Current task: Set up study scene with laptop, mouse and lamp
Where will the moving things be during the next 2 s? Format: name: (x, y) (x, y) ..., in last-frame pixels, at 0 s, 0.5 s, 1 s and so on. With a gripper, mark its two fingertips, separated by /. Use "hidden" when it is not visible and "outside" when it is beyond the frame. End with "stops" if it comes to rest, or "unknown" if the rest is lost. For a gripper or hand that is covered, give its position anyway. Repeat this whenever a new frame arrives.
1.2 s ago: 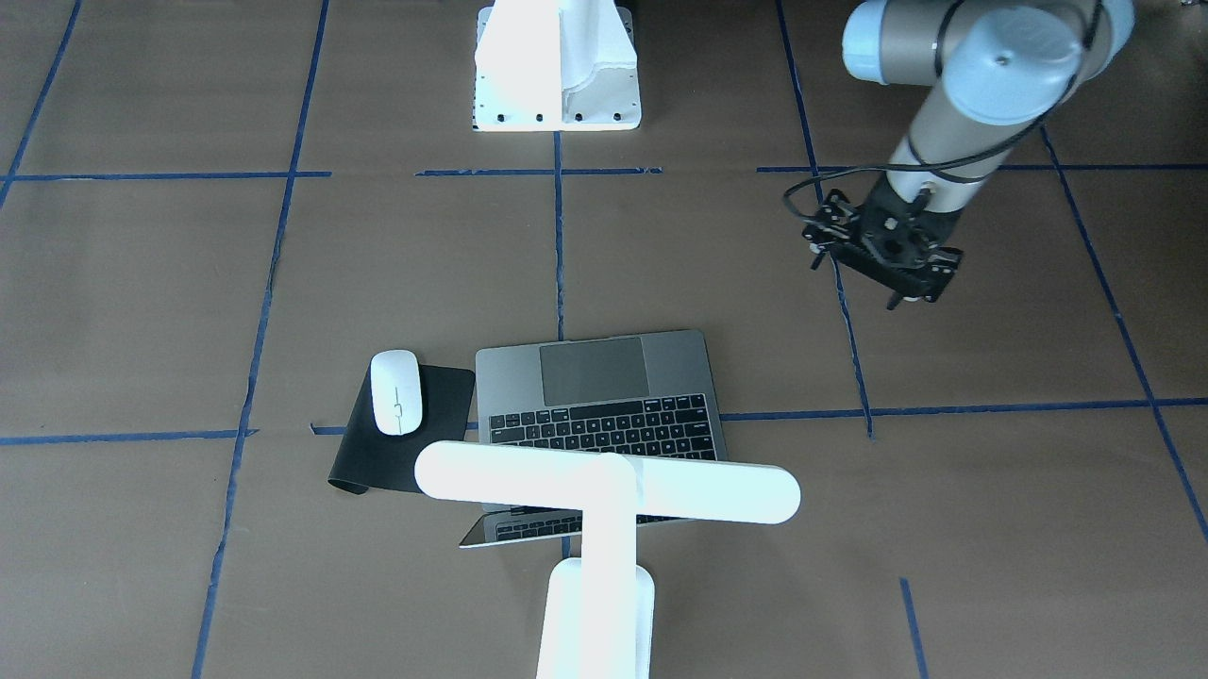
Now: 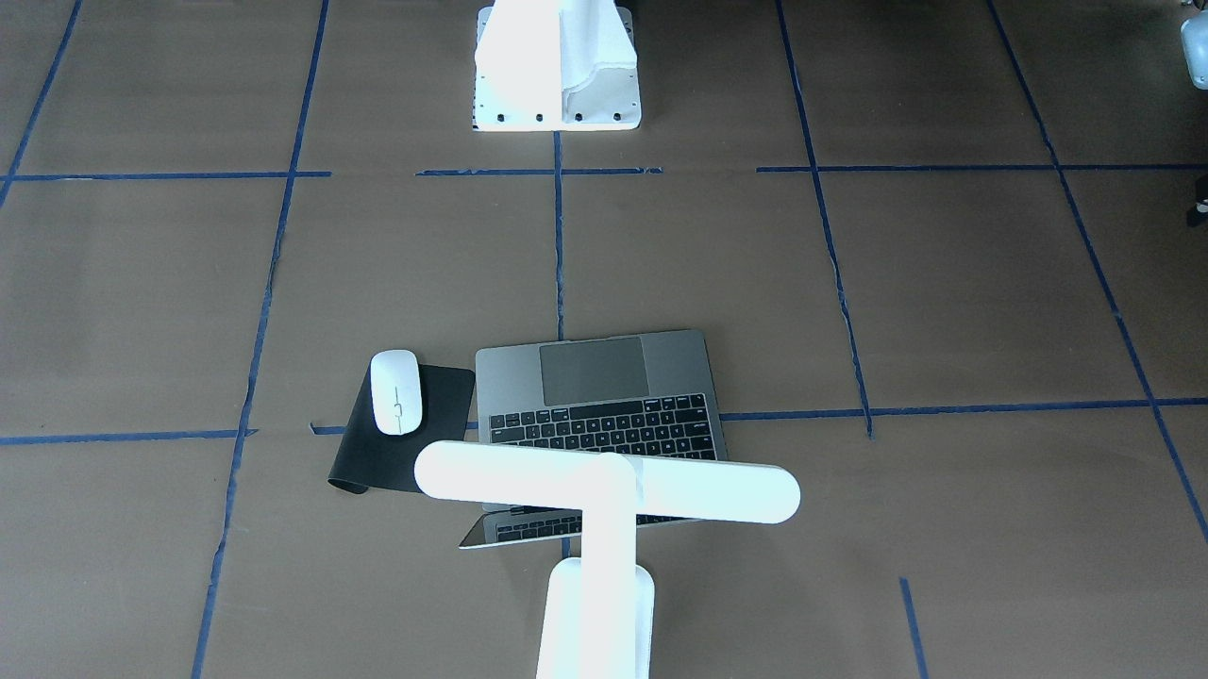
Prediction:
robot's left gripper: outside/(1191, 219) outside/(1190, 189) stops

